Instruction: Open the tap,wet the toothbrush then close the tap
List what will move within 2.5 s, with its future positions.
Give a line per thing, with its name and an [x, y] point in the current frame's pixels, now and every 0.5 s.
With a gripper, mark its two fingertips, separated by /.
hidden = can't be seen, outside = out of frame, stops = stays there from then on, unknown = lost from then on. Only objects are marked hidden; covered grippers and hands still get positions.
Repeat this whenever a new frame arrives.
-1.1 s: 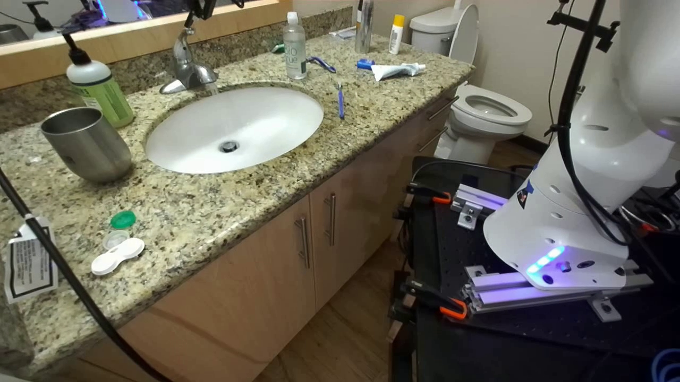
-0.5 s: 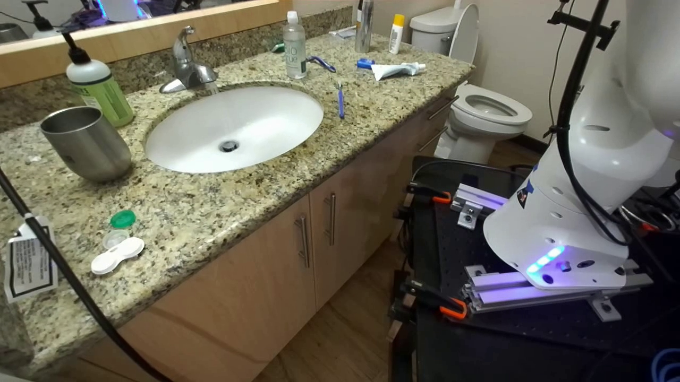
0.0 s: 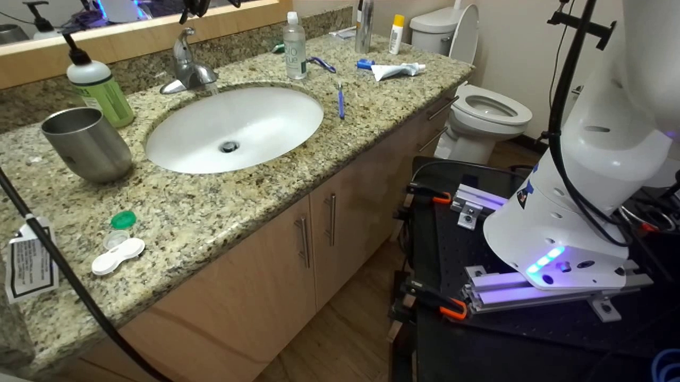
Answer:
gripper: [183, 19]/outside [192, 24]/outside [192, 25]/outside [191, 29]/[150, 1] [192, 42]/[150, 17] [194, 42]/[153, 17]

